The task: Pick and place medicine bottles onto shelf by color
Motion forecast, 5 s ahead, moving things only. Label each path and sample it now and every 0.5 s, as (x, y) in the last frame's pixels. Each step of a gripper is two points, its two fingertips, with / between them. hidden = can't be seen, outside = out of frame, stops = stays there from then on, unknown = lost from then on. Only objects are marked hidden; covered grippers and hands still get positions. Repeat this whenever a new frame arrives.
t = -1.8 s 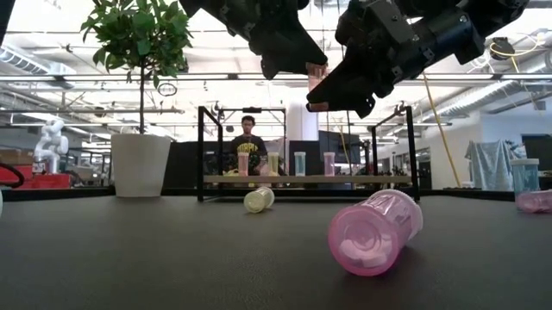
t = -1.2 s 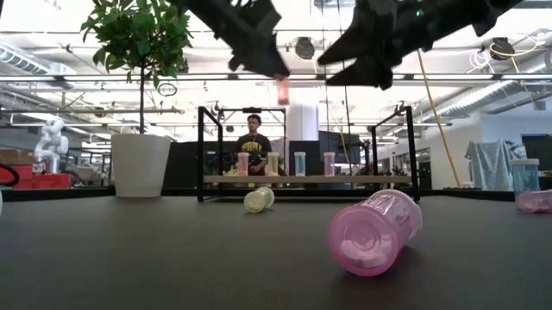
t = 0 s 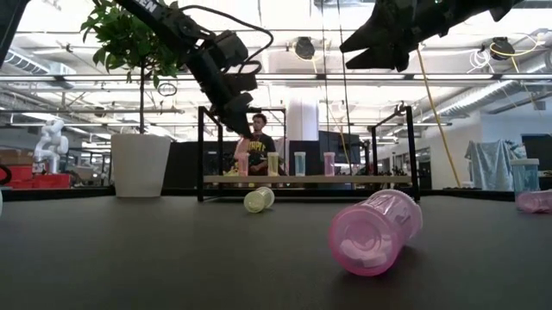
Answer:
translucent red medicine bottle: (242, 148) (242, 152) (246, 154) (252, 156) (252, 159) stops
left gripper: (252, 138)/(245, 138) (252, 142)/(245, 141) (255, 144)/(248, 143) (260, 146)/(252, 145) (260, 148)/(252, 147) (260, 149)/(252, 147) (260, 149)/(251, 147) (260, 138)/(251, 137) (260, 109)/(253, 110) (246, 86)/(238, 88) (211, 71)/(199, 73)
right gripper: (340, 49)/(346, 65) (340, 49)/(346, 65) (340, 50)/(346, 66) (339, 51)/(345, 66) (339, 51)/(345, 66) (339, 51)/(345, 66) (339, 51)/(345, 66) (337, 48)/(343, 64) (332, 40)/(337, 60) (309, 50)/(314, 67) (261, 85)/(266, 93)

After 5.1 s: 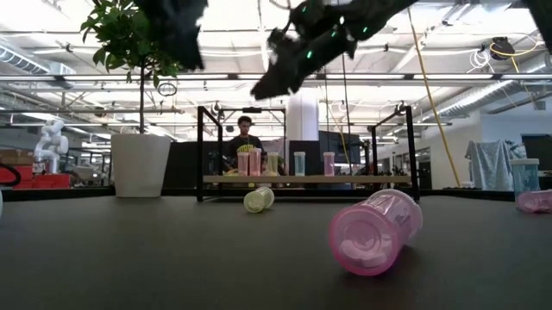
translucent red medicine bottle: (254, 162) (254, 162) (254, 162) (254, 162) (254, 162) (254, 162) (254, 162) (248, 160) (240, 158) stops
left gripper: (204, 68)/(191, 70) (180, 82)/(170, 85) (182, 80)/(171, 84) (183, 79)/(171, 83) stops
right gripper: (251, 92)/(256, 98) (251, 142)/(257, 146) (245, 133)/(251, 138) (239, 125)/(245, 130) (248, 139)/(255, 142) (249, 144)/(256, 145) (251, 149)/(258, 148) (244, 148)/(252, 147) (236, 144)/(244, 144) (237, 143)/(243, 148) (237, 144)/(243, 150)

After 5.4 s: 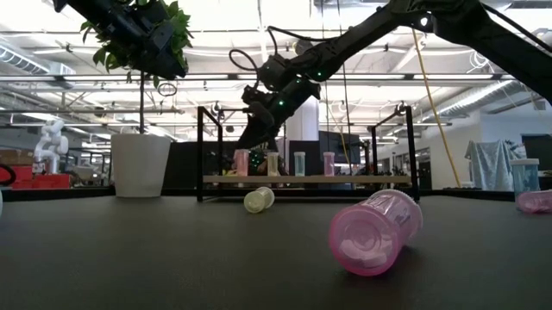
translucent yellow medicine bottle: (259, 200) (259, 200) (259, 200) (259, 200) (259, 200) (260, 200) (260, 200) (262, 198) (274, 180) (305, 109) (318, 49)
left gripper: (185, 77)/(172, 80) (190, 71)/(179, 80) (185, 84)/(175, 99) (221, 116)/(203, 129) (267, 153)/(239, 163) (281, 180)/(251, 185) (276, 198)/(248, 196) (278, 196)/(256, 191) (290, 178)/(269, 176) (320, 104)/(296, 107) (332, 43)/(307, 50)
right gripper: (236, 146)/(244, 149) (246, 99)/(253, 107) (267, 57)/(276, 71) (323, 50)/(330, 72) (389, 51)/(392, 82) (419, 58)/(421, 92) (424, 70)/(426, 102) (425, 75)/(419, 111) (423, 54)/(411, 94) (392, 21)/(385, 55) (362, 1)/(357, 23)

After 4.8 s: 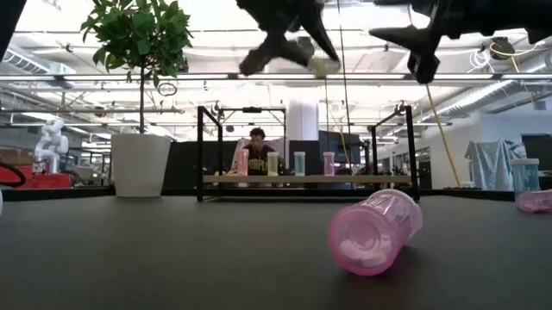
translucent yellow medicine bottle: (323, 66) (309, 22) hidden hidden hidden hidden (315, 18) (317, 32) (319, 40) (319, 43) (312, 56)
left gripper: (338, 60)/(312, 66) (323, 17)/(299, 24) (320, 0)/(296, 2) outside outside outside (323, 0)/(304, 3) (325, 10)/(309, 23) (326, 15)/(310, 33) (326, 17)/(310, 36) (319, 32)/(304, 48)
right gripper: (373, 2)/(369, 32) (344, 0)/(340, 9) (318, 0)/(314, 6) (308, 0)/(303, 2) (306, 0)/(302, 0) (306, 0)/(304, 0) (308, 28)/(307, 42) (311, 43)/(311, 55) (312, 51)/(312, 61) (313, 54)/(313, 65) (316, 65)/(320, 74)

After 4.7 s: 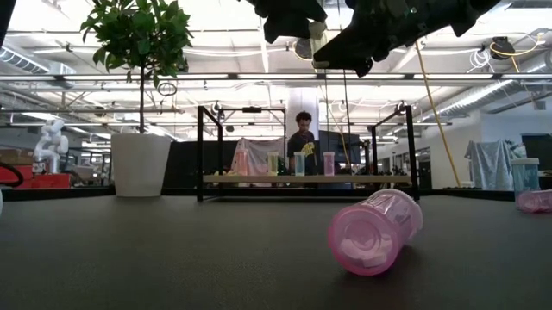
translucent yellow medicine bottle: (319, 45) (307, 63) (294, 82) (285, 115) (276, 148) (274, 161) stops
left gripper: (326, 17)/(310, 37) (314, 42)/(299, 55) (301, 67)/(288, 72) (292, 102)/(281, 105) (283, 137)/(273, 138) (281, 150)/(271, 150) (283, 149)/(272, 149) (281, 151)/(270, 151) (282, 152)/(269, 152) (274, 118)/(261, 121) (234, 52)/(222, 69)
right gripper: (313, 56)/(313, 66) (319, 71)/(324, 79) (324, 85)/(335, 92) (326, 90)/(337, 96) (327, 95)/(340, 101) (327, 96)/(340, 103) (327, 96)/(339, 103) (327, 96)/(339, 103) (327, 96)/(339, 104) (328, 82)/(337, 97) (333, 47)/(337, 76)

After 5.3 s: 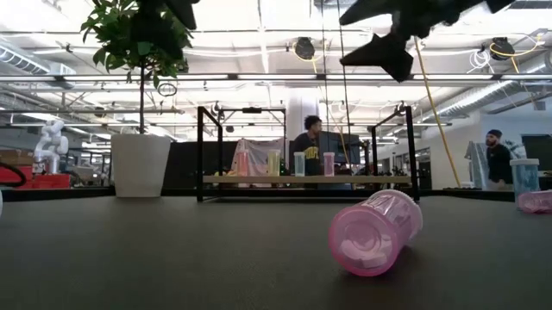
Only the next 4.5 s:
translucent blue medicine bottle: (525, 182) (525, 182) (525, 182) (525, 182) (525, 182) (525, 182) (525, 182) (525, 182) (524, 182) (504, 164)
left gripper: (193, 28)/(181, 59) (191, 7)/(160, 71) (179, 43)/(134, 118) (317, 9)/(315, 52) (438, 49)/(413, 76) (442, 72)/(416, 90) (412, 103)/(398, 112) (412, 102)/(397, 112) (413, 101)/(397, 112) (404, 88)/(389, 101)
right gripper: (339, 22)/(340, 61) (361, 44)/(371, 89) (279, 34)/(304, 75) (457, 11)/(473, 48) (510, 19)/(539, 45) (531, 86)/(550, 94) (542, 155)/(550, 155) (525, 160)/(539, 159) (516, 163)/(530, 162) (496, 144)/(511, 142)

